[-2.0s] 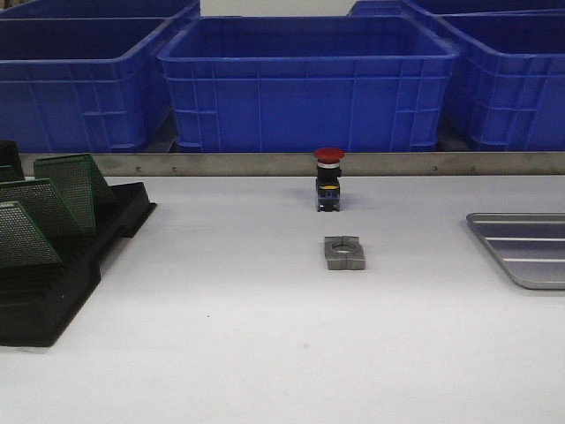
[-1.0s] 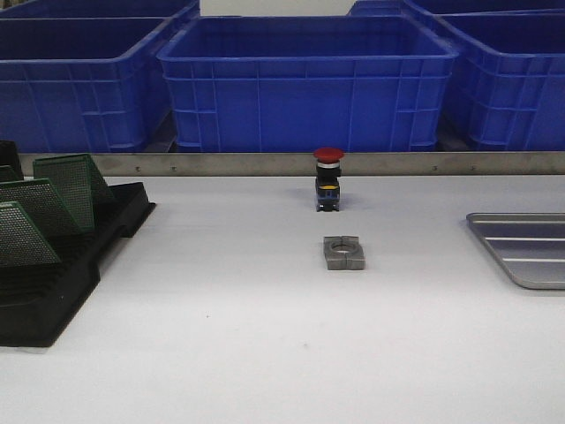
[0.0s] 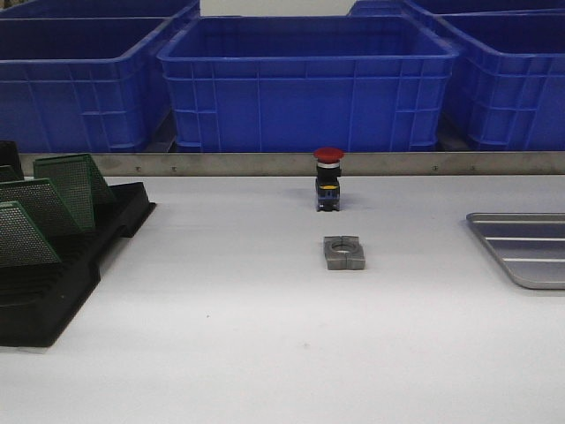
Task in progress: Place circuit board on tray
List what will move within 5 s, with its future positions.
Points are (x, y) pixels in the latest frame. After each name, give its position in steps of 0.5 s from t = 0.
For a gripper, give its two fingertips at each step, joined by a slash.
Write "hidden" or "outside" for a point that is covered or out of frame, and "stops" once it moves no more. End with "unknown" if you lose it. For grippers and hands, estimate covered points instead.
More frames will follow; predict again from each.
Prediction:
green perforated circuit board: (18, 235) (18, 235) (18, 235) (18, 235) (18, 235) (5, 159) (70, 104) (171, 104) (199, 104) (226, 104) (242, 104)
robot's left gripper: outside outside outside (16, 221)/(3, 264) (12, 251)/(11, 255) outside (58, 125)/(57, 126) (204, 128)/(204, 129) (259, 134)/(259, 135) stops

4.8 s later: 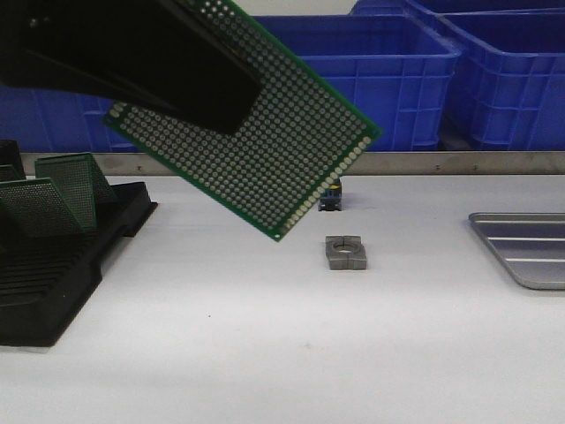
green perforated circuit board: (242, 104) (241, 104) (241, 104) (245, 106) (336, 96) (493, 97) (545, 166) (523, 216) (518, 238) stops
robot's left gripper: (260, 133)/(259, 134) (260, 133)/(259, 134) (260, 133)/(259, 134) (260, 125)/(260, 134) (247, 77)/(264, 111) (248, 71)/(269, 102) (250, 69)/(271, 99) stops
robot's right gripper: outside (538, 121)/(556, 97) (295, 178)/(321, 145) (279, 170)/(281, 168) (344, 135)/(345, 134) outside (563, 182)/(563, 182) (539, 221)/(547, 225) (523, 193)/outside outside outside

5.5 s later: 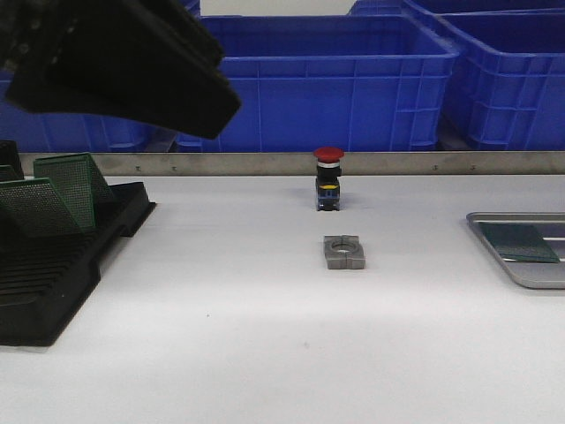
green perforated circuit board: (38, 208) (38, 208) (38, 208) (38, 208) (41, 207) (34, 119) (114, 131) (215, 152) (246, 156) (270, 149) (297, 142)
green perforated circuit board: (66, 193) (66, 193) (66, 193) (66, 193) (68, 193) (79, 208) stops
robot's left gripper: (226, 84)/(238, 126) (40, 106)/(37, 155) (33, 162)/(35, 206) (46, 190)/(52, 232) (49, 202)/(50, 211) (30, 125)/(31, 126) (91, 126)/(91, 128) (219, 161)/(220, 163) (249, 167)/(249, 169) (250, 167)/(250, 168) (249, 142)/(253, 177)
robot's right gripper: outside outside outside outside outside outside outside outside (412, 153)/(429, 114) (245, 200)/(277, 163) (248, 206)/(248, 206)

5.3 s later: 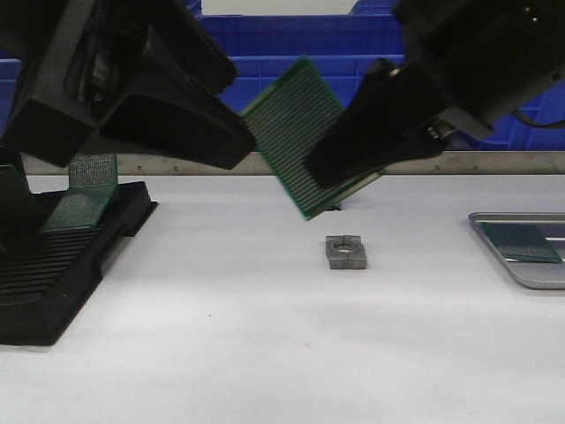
green perforated circuit board: (311, 138) (476, 146) (512, 213) (529, 246) stops
robot's left gripper: (243, 102)/(258, 159) (239, 85)/(258, 140) (242, 81)/(264, 134) outside outside outside outside outside outside outside outside
robot's right gripper: (302, 178)/(303, 178) (533, 169)/(534, 169) (538, 229)/outside (541, 147)/outside outside outside outside outside stops

